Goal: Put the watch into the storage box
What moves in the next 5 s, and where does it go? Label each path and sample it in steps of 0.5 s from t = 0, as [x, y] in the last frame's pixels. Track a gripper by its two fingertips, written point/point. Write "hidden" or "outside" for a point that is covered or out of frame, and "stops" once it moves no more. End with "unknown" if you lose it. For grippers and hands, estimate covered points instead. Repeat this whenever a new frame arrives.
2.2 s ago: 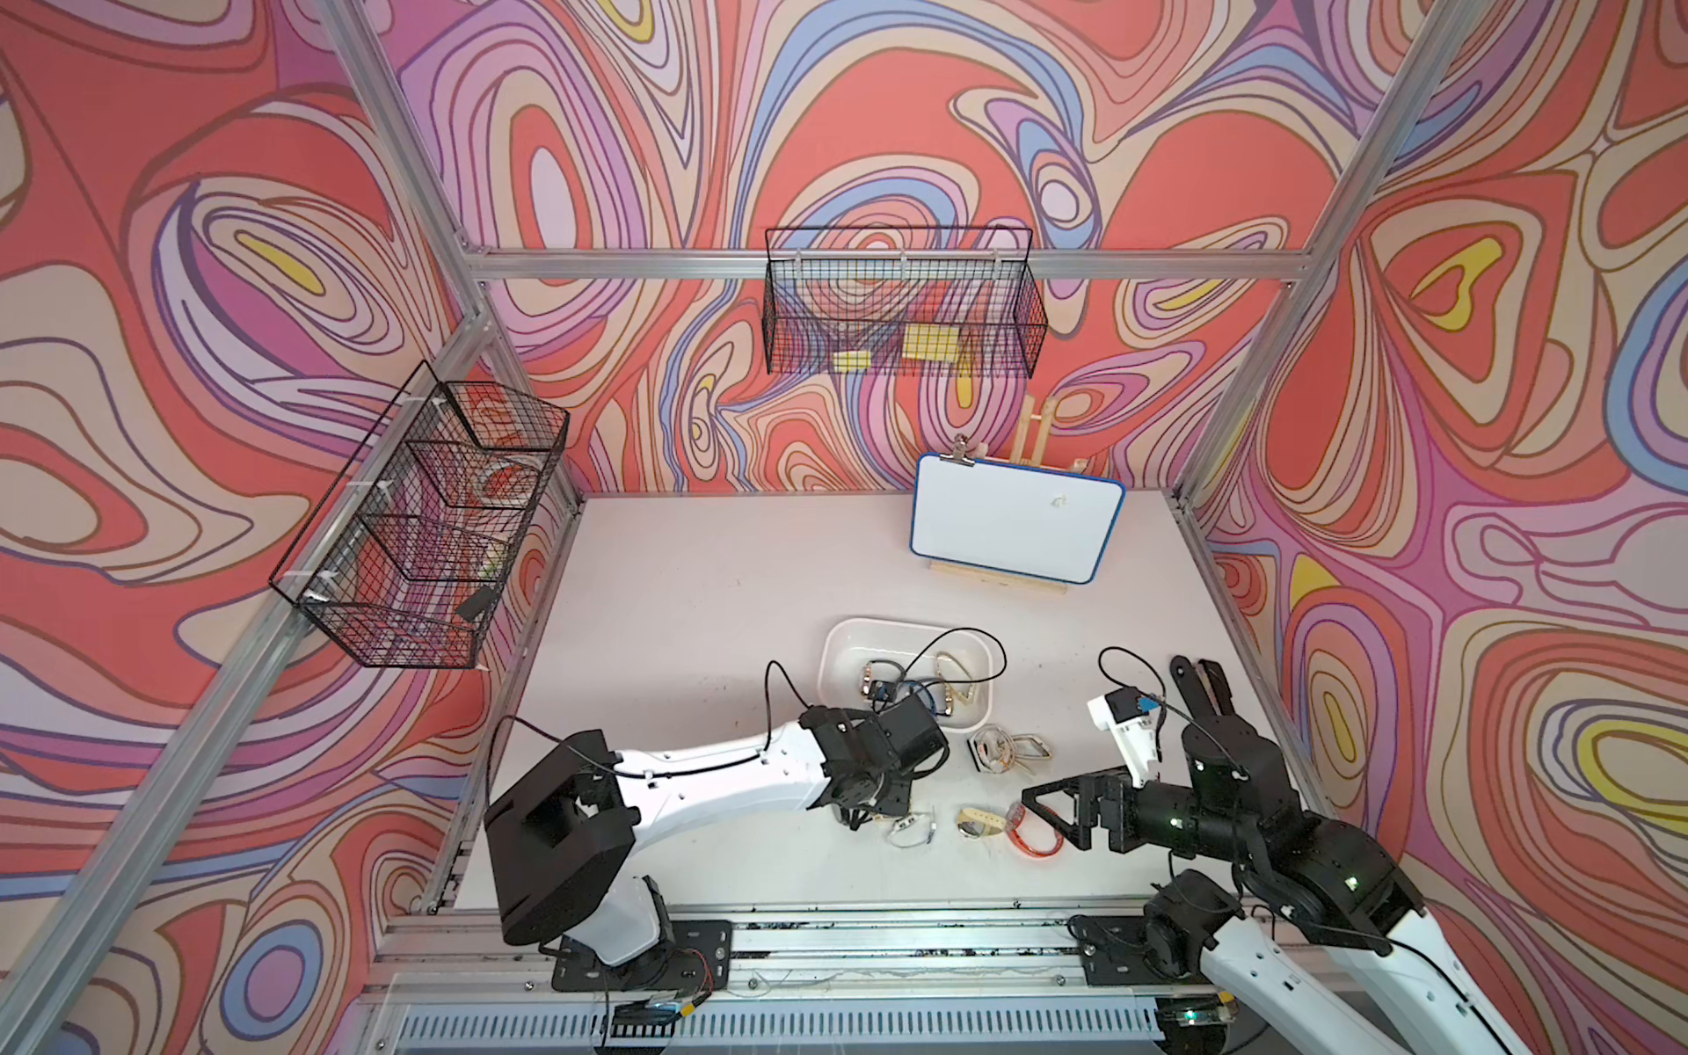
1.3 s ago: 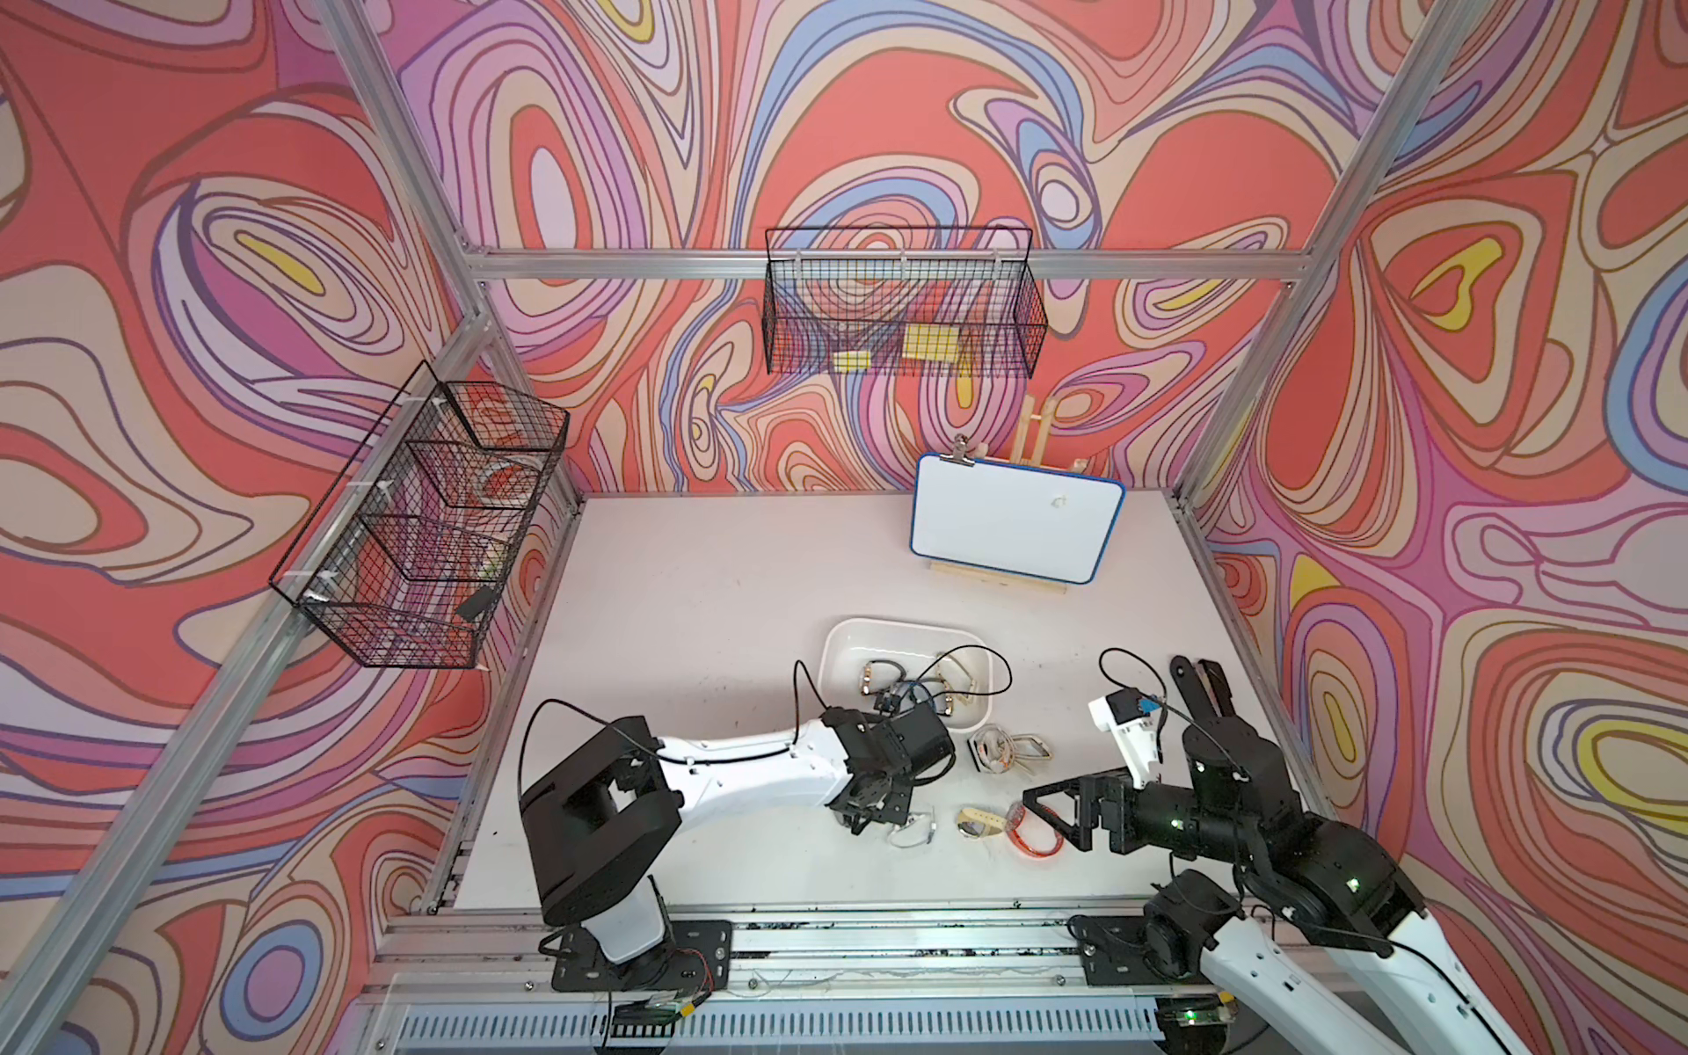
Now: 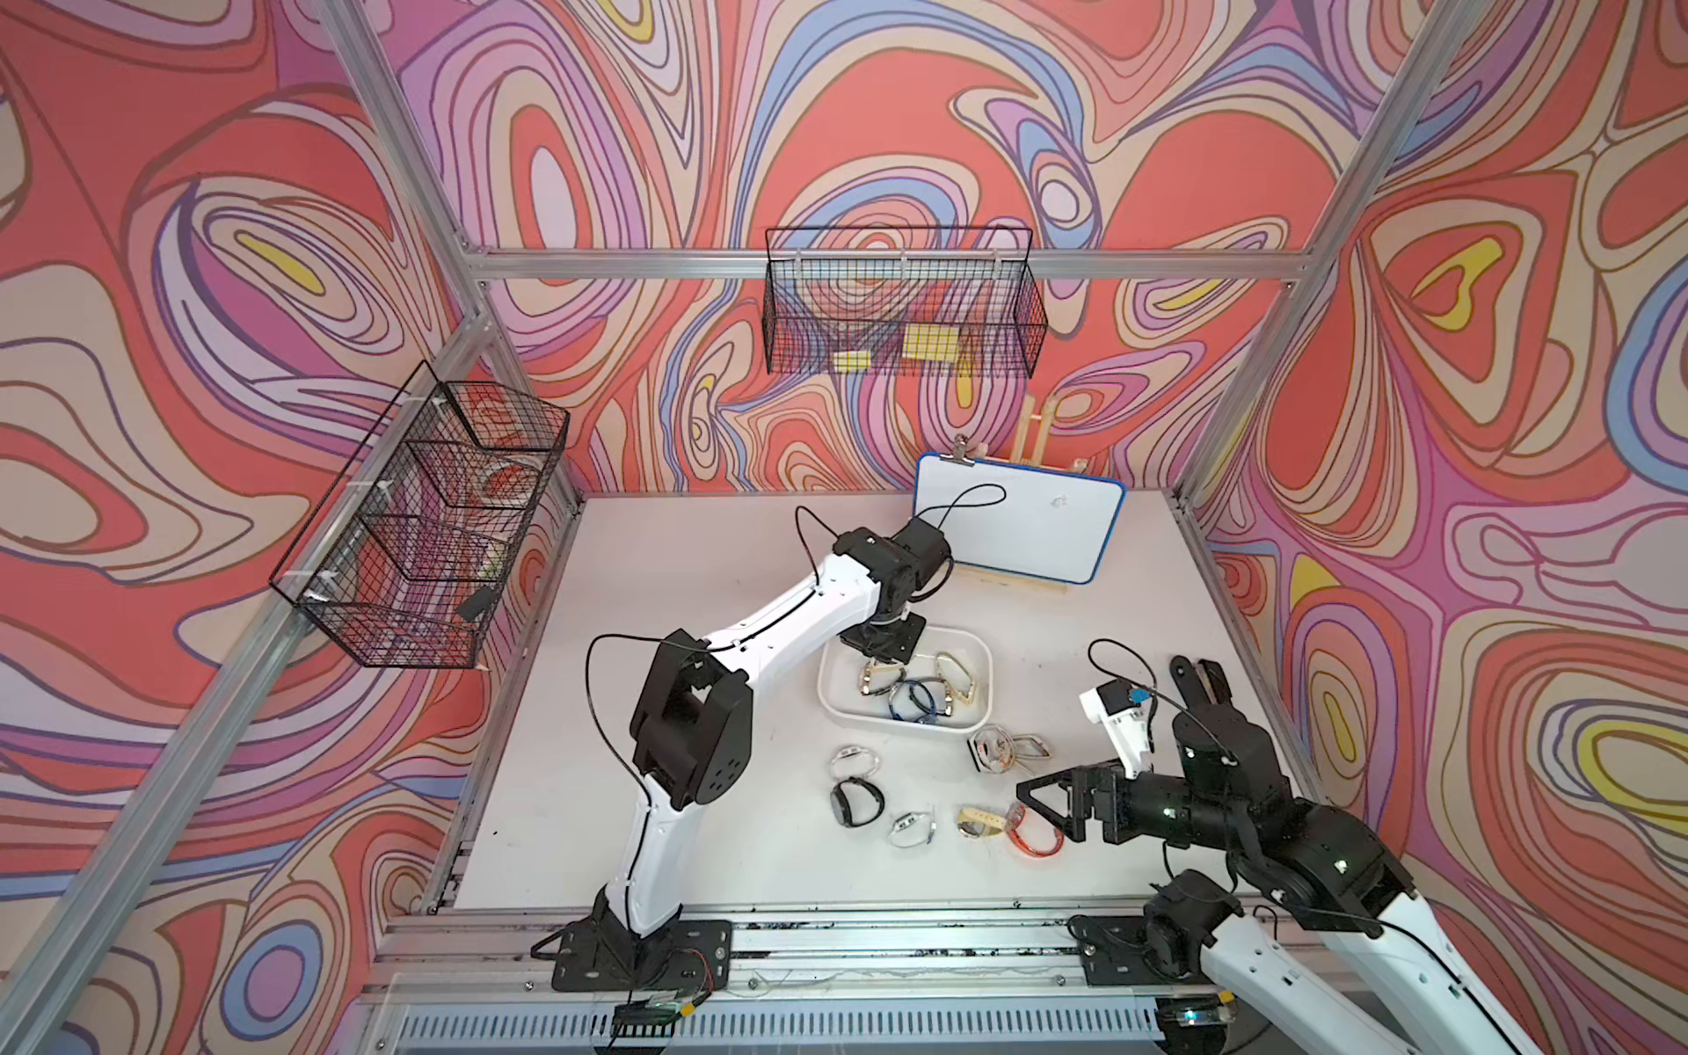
pale yellow watch: [876, 673] [851, 682] [839, 683] [838, 683] [837, 677] hidden [836, 673] stops
robot's left gripper: [878, 651]/[885, 654] [836, 674]/[844, 676] [833, 675]/[840, 675] [833, 675]/[840, 674] [819, 679]/[864, 672] [830, 644]/[895, 649] [829, 737]/[894, 777] [874, 797]/[934, 871] [878, 794]/[940, 867] stops
robot's right gripper: [1018, 790]/[1059, 782] [1017, 790]/[1058, 782] [1019, 791]/[1060, 781] [1021, 792]/[1061, 781] [1021, 792]/[1061, 781] [1008, 764]/[1063, 772] [1011, 746]/[1071, 763] [1026, 737]/[1083, 753] [1031, 743]/[1060, 749] stops

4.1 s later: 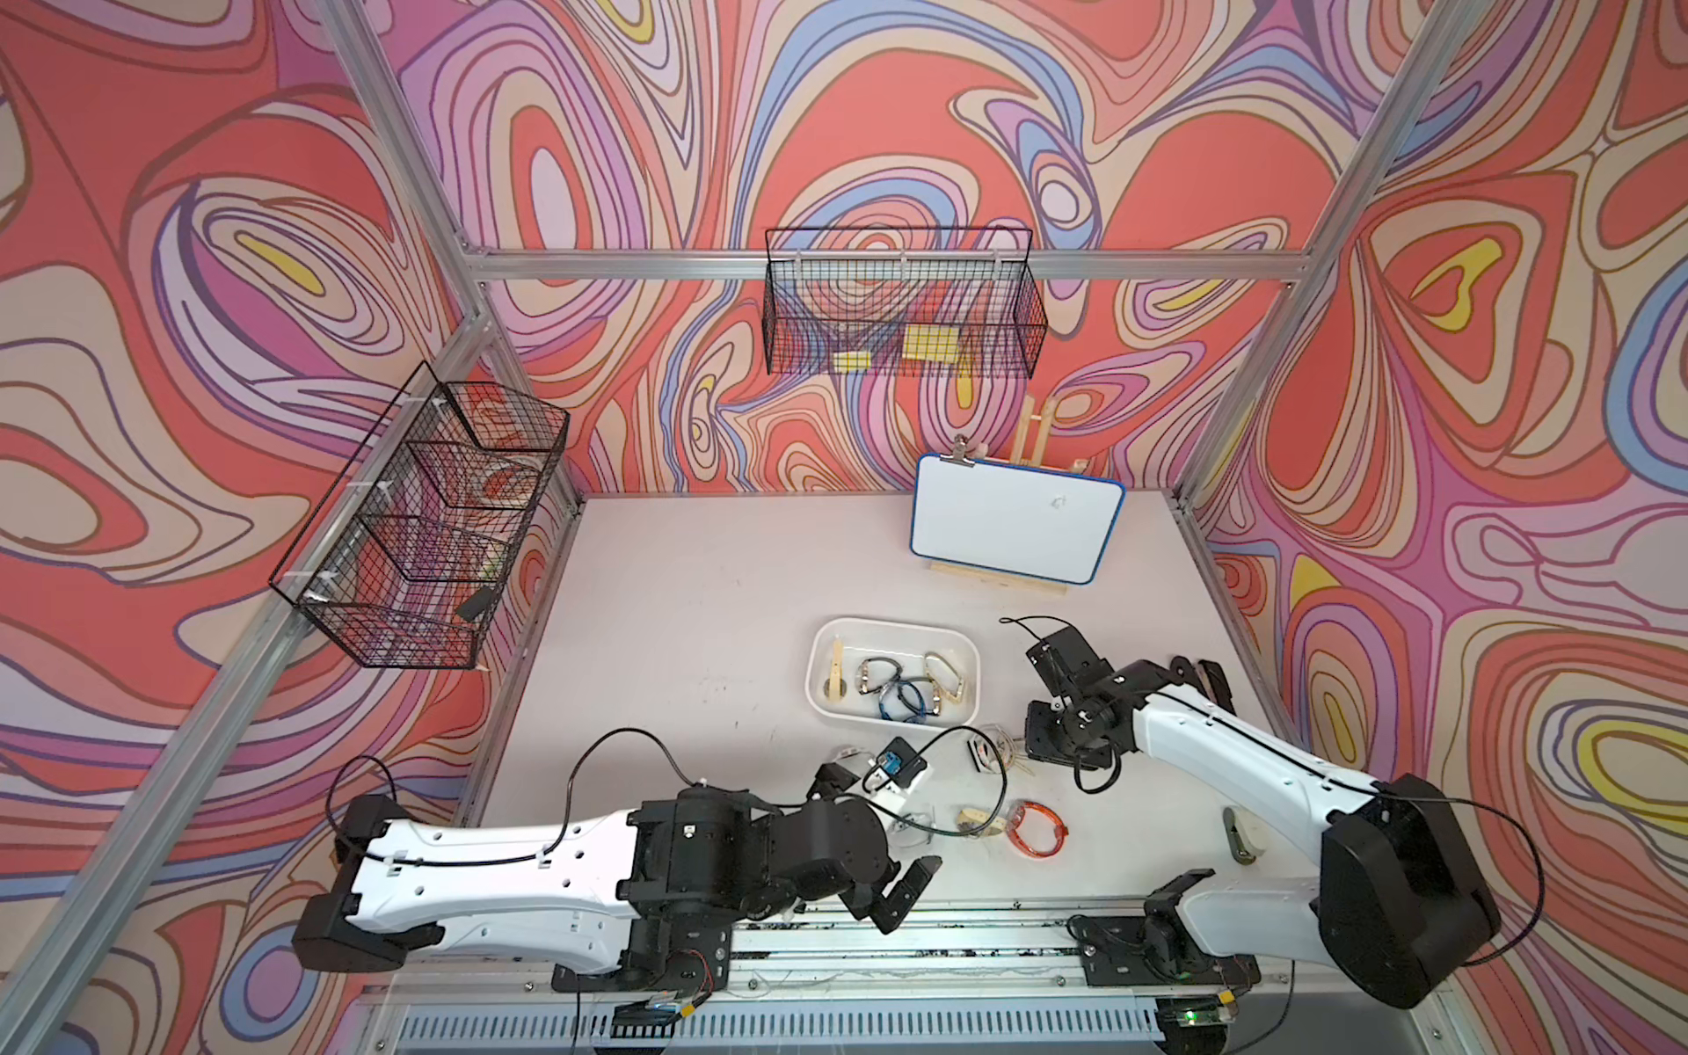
beige watch: [1026, 749] [1024, 746] [1022, 743] [1021, 740] [1020, 736] [1016, 729] [1015, 719] [1020, 698] [1036, 691] [976, 698] [946, 697]
pale pink watch: [994, 746] [993, 746] [992, 746] [992, 746] [992, 743] [992, 732] [993, 718] [999, 694] stops
black and white watch: [981, 757] [980, 756] [979, 755] [979, 754] [980, 751] [982, 741] [986, 728] [1000, 704] stops
robot's left gripper: [876, 793]/[938, 866] [871, 790]/[933, 861] [869, 788]/[933, 857] [872, 791]/[936, 860] [872, 792]/[936, 860] [870, 792]/[934, 860] [866, 790]/[931, 857] [863, 787]/[928, 853] [861, 786]/[928, 850] [809, 771]/[879, 822] [808, 775]/[878, 826]
robot's right gripper: [1031, 746]/[1059, 752] [1035, 757]/[1061, 760] [1031, 742]/[1053, 744] [1025, 724]/[1047, 725] [1021, 726]/[1043, 728] [1022, 730]/[1038, 730] [1022, 714]/[1029, 714] [1037, 701]/[1044, 701] [1054, 697]/[1062, 697] [931, 695]/[938, 693] [946, 694]/[953, 693]

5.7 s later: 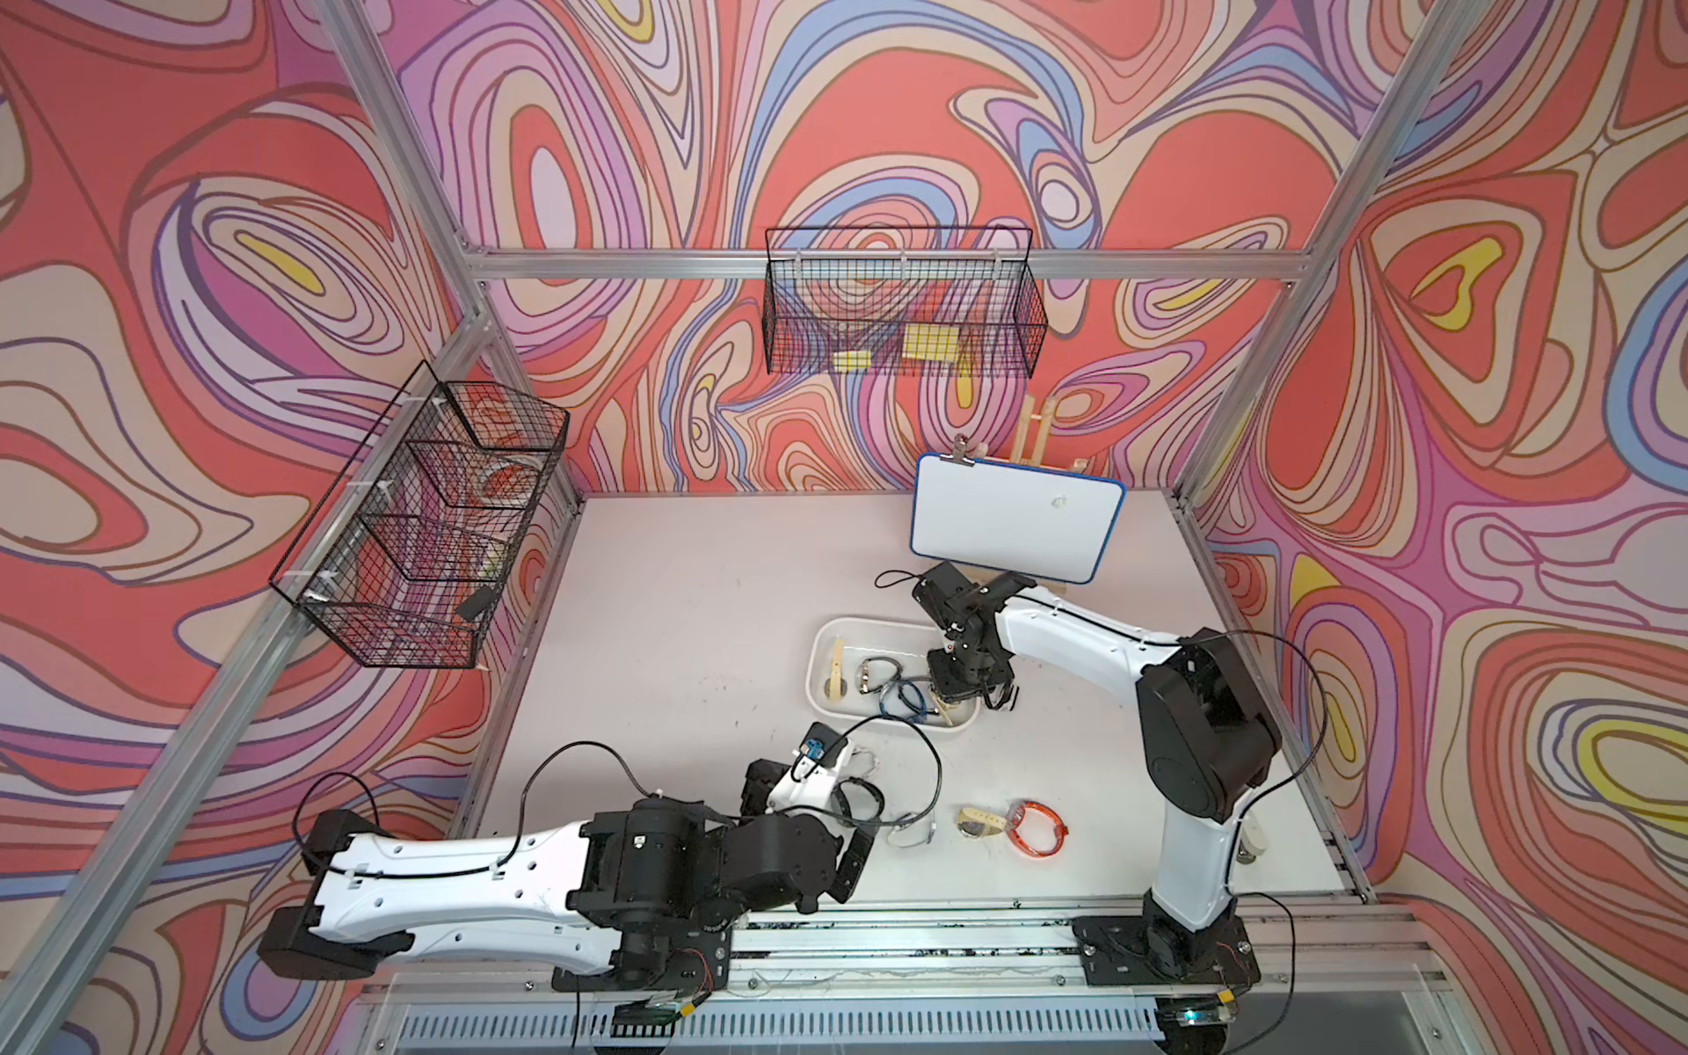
orange watch: [1037, 828] [1037, 828] [1037, 828] [1037, 828] [1037, 828] [1036, 825] [1025, 784] [1008, 723] [911, 667] [872, 690] [869, 697]
robot's left gripper: [808, 775]/[878, 826] [810, 776]/[880, 828] [876, 797]/[942, 859] [925, 821]/[988, 884] [916, 815]/[980, 878] [888, 804]/[953, 865] [875, 802]/[941, 860] [846, 790]/[914, 845] [781, 775]/[852, 822] stops
robot's right gripper: [957, 694]/[963, 692] [949, 677]/[973, 672] [994, 715]/[1060, 714] [1040, 816]/[1089, 825] [1042, 829]/[1079, 836] [1044, 832]/[1071, 838] [1051, 827]/[1061, 829] [1027, 732]/[1037, 733] [916, 667]/[924, 667] [885, 692]/[893, 691] [879, 706]/[889, 704]

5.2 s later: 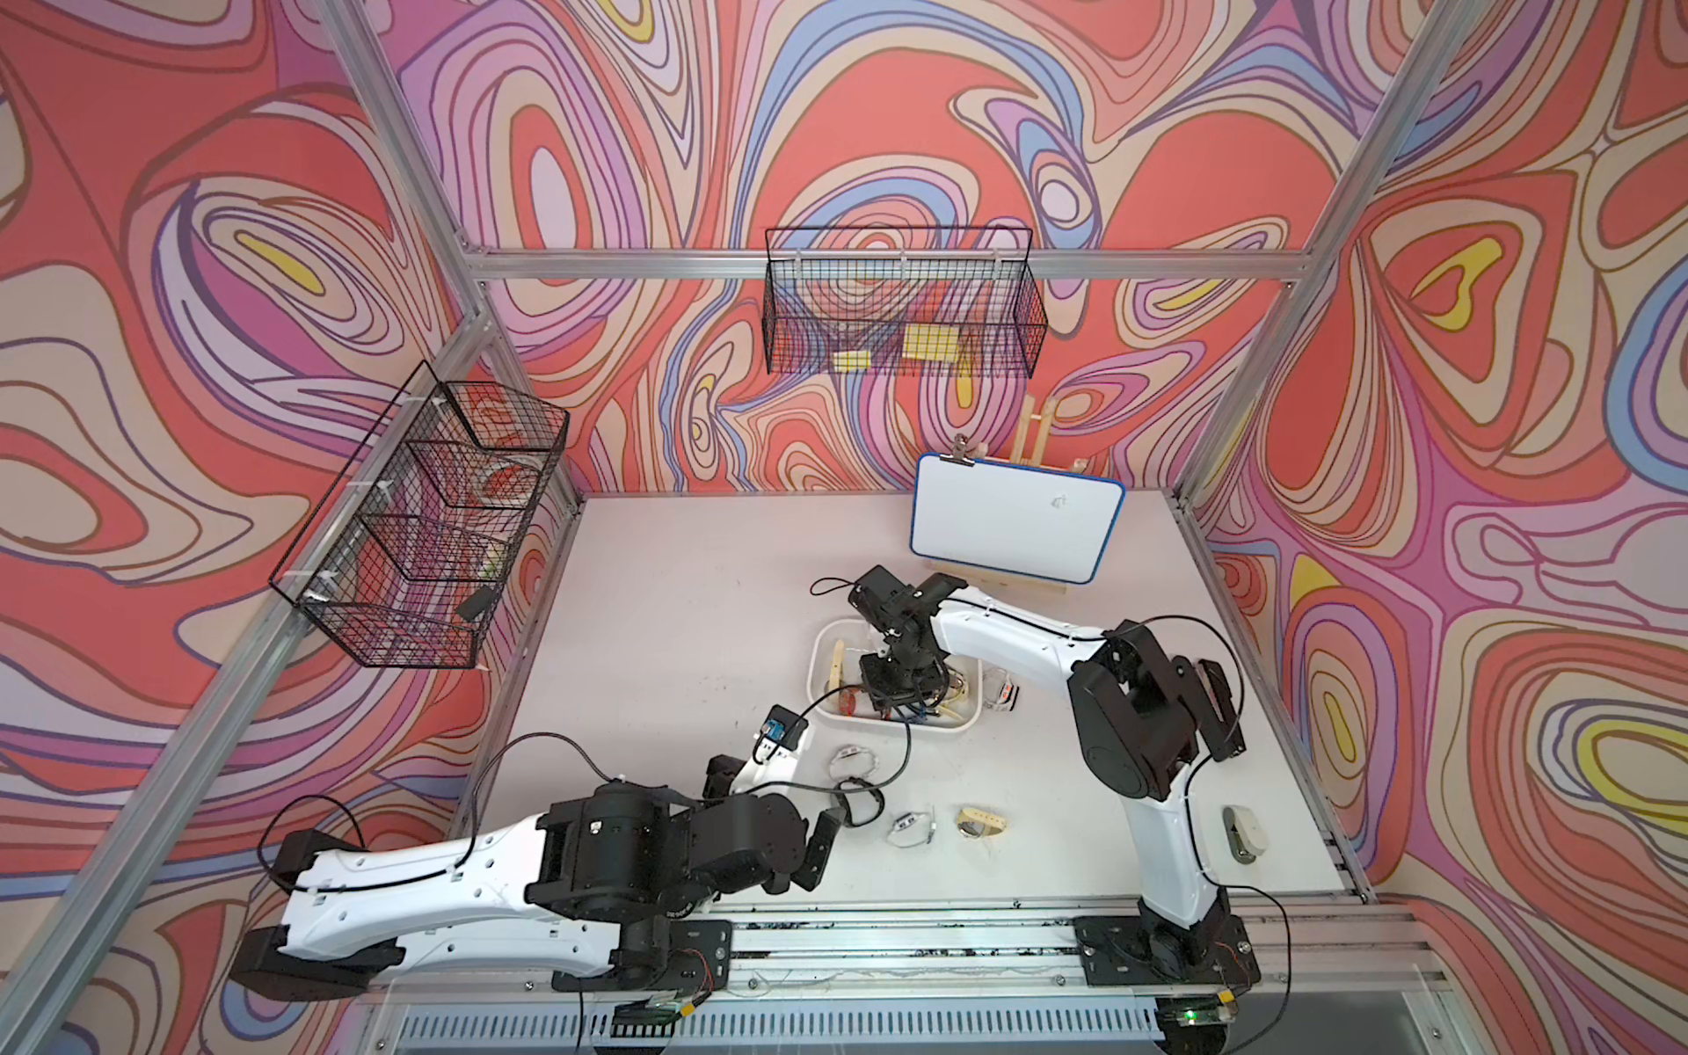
tan and gold watch: [981, 820] [981, 820] [981, 820] [981, 820] [981, 820] hidden hidden hidden [947, 715] [921, 682] [905, 654]
robot's left gripper: [769, 774]/[843, 817] [774, 776]/[847, 819] [828, 782]/[898, 830] [923, 830]/[980, 884] [939, 829]/[987, 874] [965, 813]/[1000, 845] [967, 800]/[992, 825] [975, 791]/[980, 796] [963, 751]/[968, 753] [900, 670]/[905, 670] [901, 659]/[905, 657]
robot's right gripper: [874, 707]/[895, 703] [869, 686]/[911, 679] [946, 696]/[1013, 692] [1030, 773]/[1096, 786] [1078, 847]/[1138, 855] [1084, 853]/[1144, 859] [1084, 854]/[1144, 860] [1078, 846]/[1137, 851] [1067, 834]/[1126, 838] [1051, 820]/[1107, 822] [1047, 821]/[1104, 824]

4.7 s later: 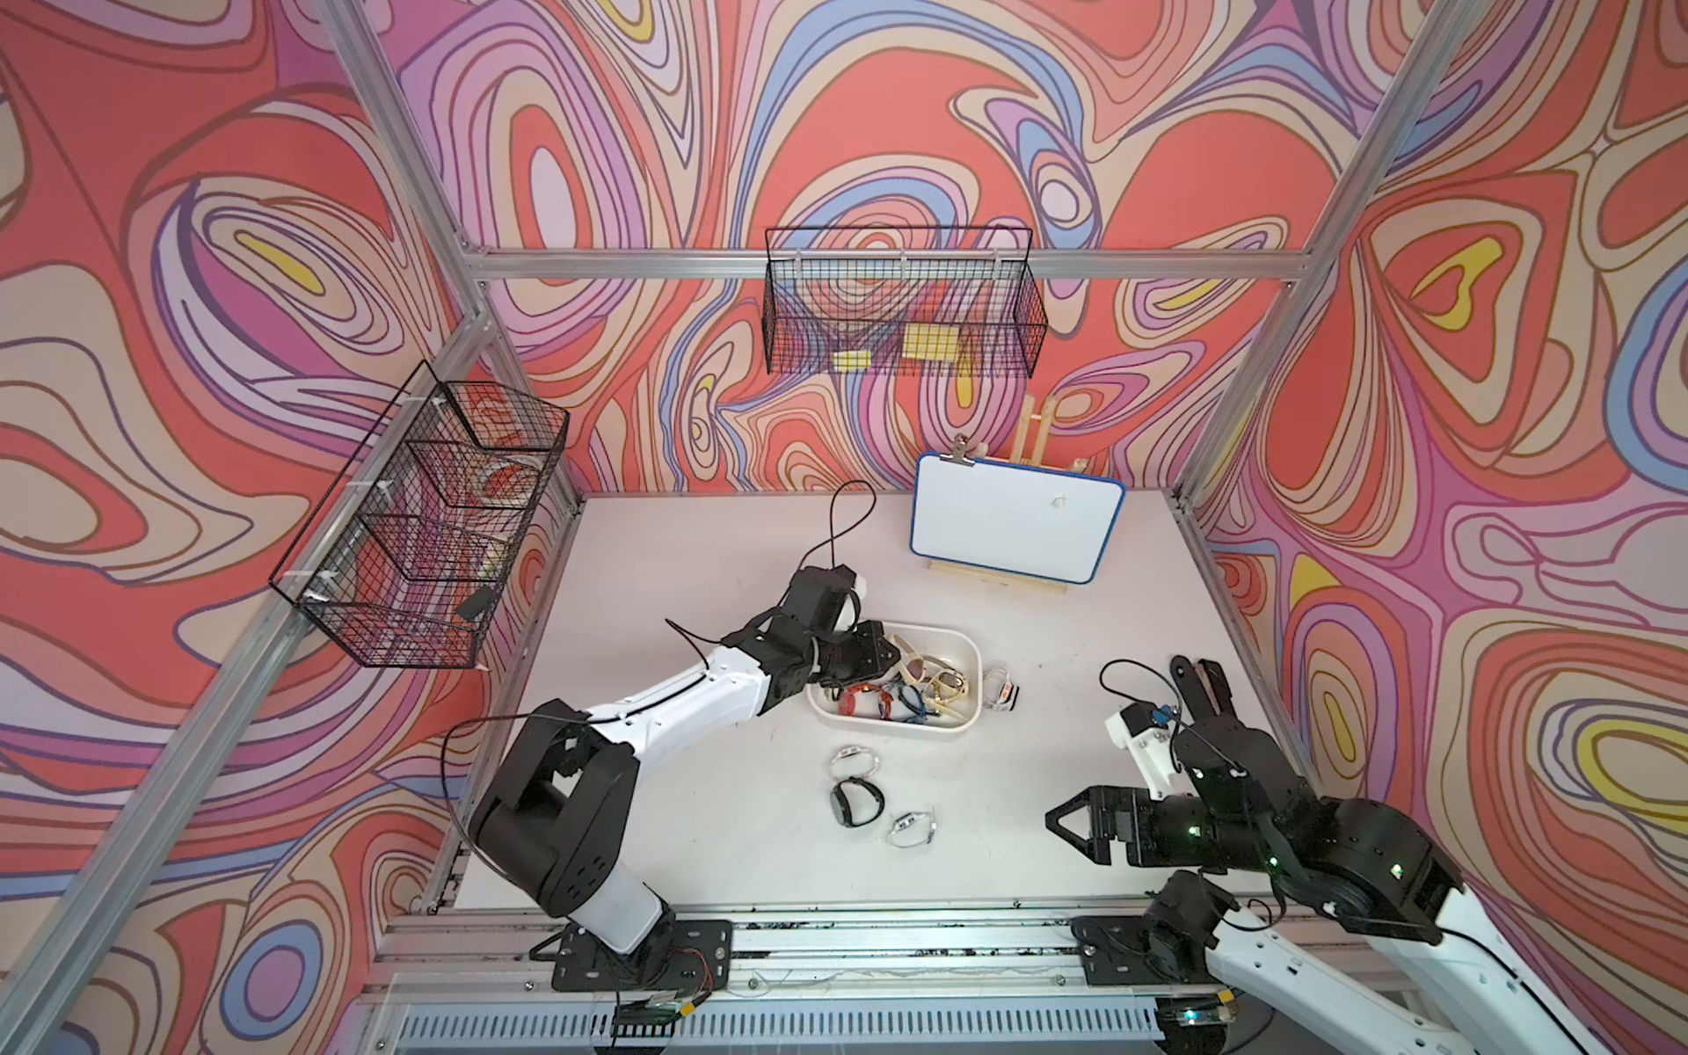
robot's left gripper: [896, 658]/[900, 657] [901, 654]/[905, 652] [906, 650]/[909, 648] [894, 661]/[906, 653] [866, 645]/[893, 630] [876, 652]/[915, 659] [835, 706]/[900, 761] [824, 743]/[889, 798] stops
robot's right gripper: [1047, 820]/[1104, 823] [1046, 823]/[1103, 825] [1046, 824]/[1102, 825] [1044, 822]/[1100, 823] [1045, 820]/[1101, 821] [1031, 765]/[1098, 781] [1014, 684]/[1060, 700] [996, 674]/[1011, 677] stops

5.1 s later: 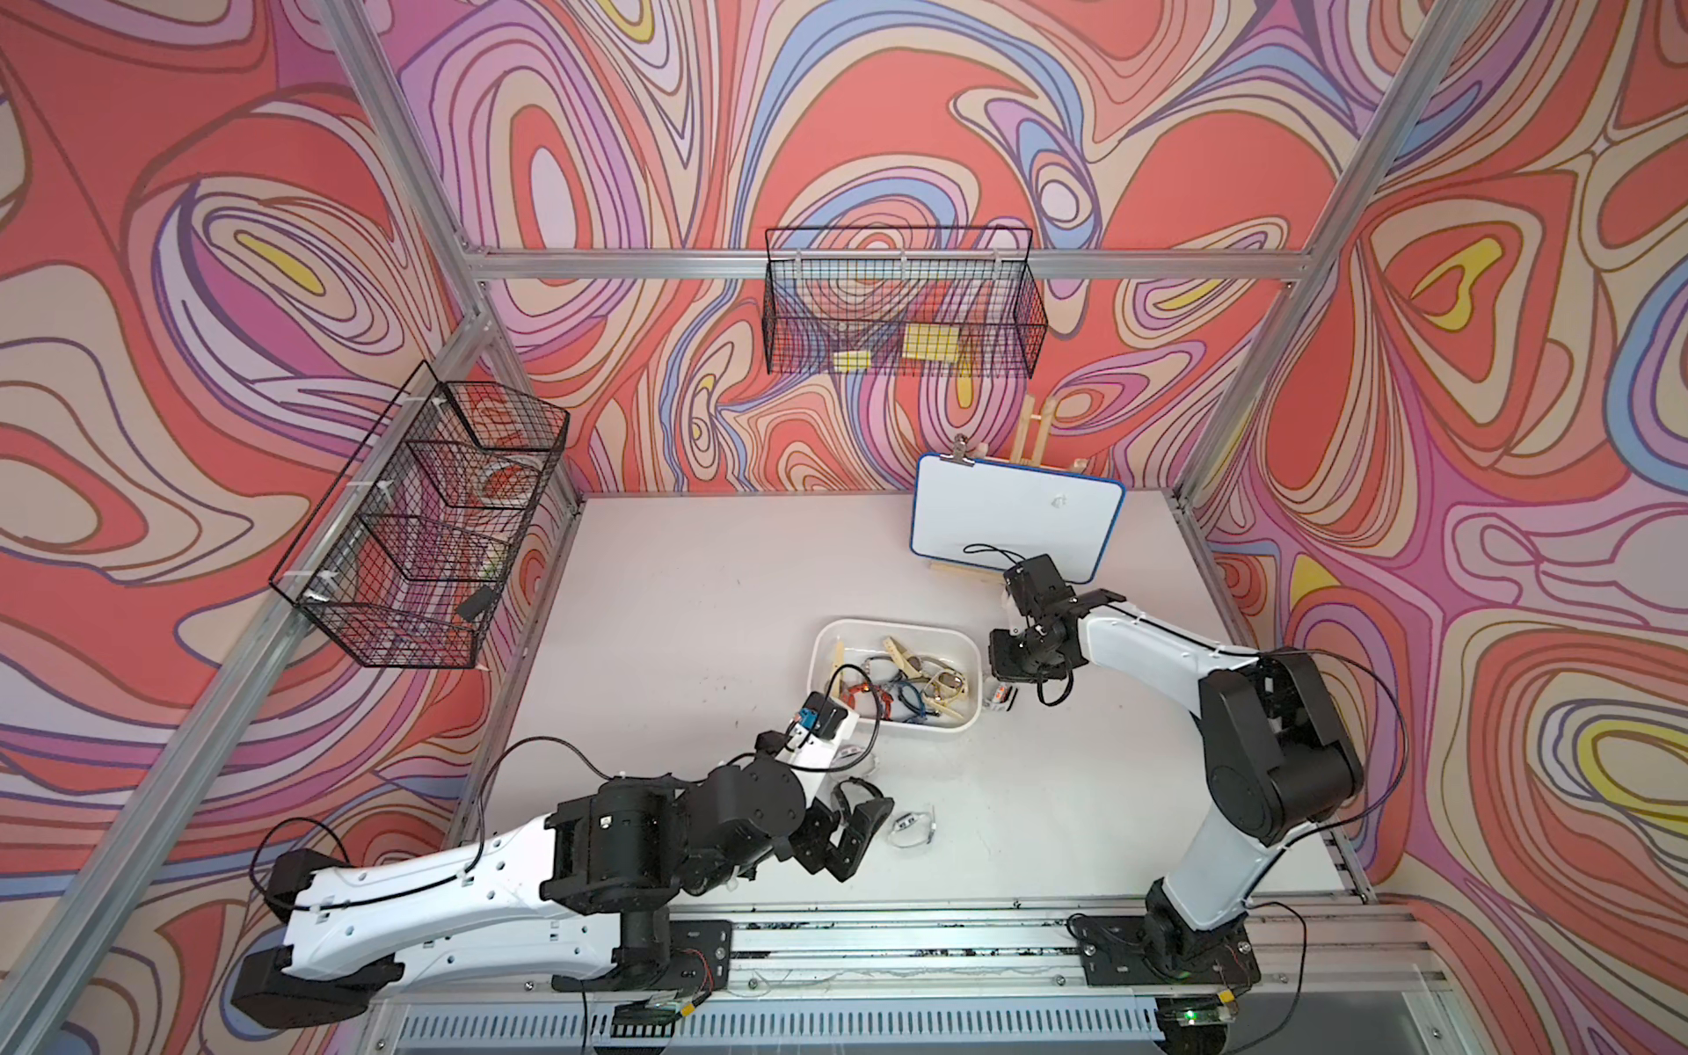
pale pink watch: [1002, 686] [1002, 686] [1008, 683] [1027, 705] [1021, 713] [1010, 706] [984, 675] [911, 690] [894, 696] stops
black and white watch: [1008, 696] [1008, 696] [1010, 691] [1028, 714] [1017, 728] [997, 731] stops
robot's left gripper: [826, 751]/[891, 807] [820, 750]/[886, 804] [815, 750]/[882, 804] [813, 753]/[879, 805] [809, 754]/[876, 804] [796, 754]/[863, 800] [789, 757]/[855, 804] stops
robot's right gripper: [996, 670]/[1008, 671] [997, 677]/[1000, 677] [1005, 663]/[1007, 663] [1023, 677]/[1026, 677] [1036, 693]/[1039, 693] [1048, 675]/[1050, 676] [993, 639]/[996, 639] [916, 664]/[919, 663] [907, 680]/[909, 679] [904, 686]/[918, 682] [923, 677]/[945, 674]

